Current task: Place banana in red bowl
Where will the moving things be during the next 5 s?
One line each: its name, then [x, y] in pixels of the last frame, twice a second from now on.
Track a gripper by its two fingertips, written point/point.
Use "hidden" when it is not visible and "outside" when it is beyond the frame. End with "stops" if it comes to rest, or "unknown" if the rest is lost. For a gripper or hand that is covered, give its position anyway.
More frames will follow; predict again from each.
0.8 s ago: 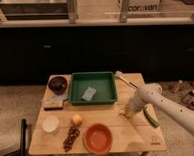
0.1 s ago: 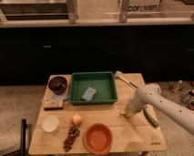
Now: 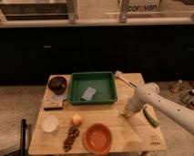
yellow banana: [125, 113] [119, 113] [115, 112] [109, 115] [104, 118] [101, 123] [98, 128] [97, 131] [96, 134] [95, 137] [94, 139]
robot's right gripper: [126, 113]/[126, 111] [119, 112]/[119, 111] [115, 110]/[114, 109] [109, 113]/[108, 112] [105, 117]/[104, 116] [101, 123]/[100, 122] [99, 129]/[98, 128] [98, 133]/[97, 132] [98, 136]/[97, 135] [99, 143]/[93, 136] [102, 148]/[87, 132]

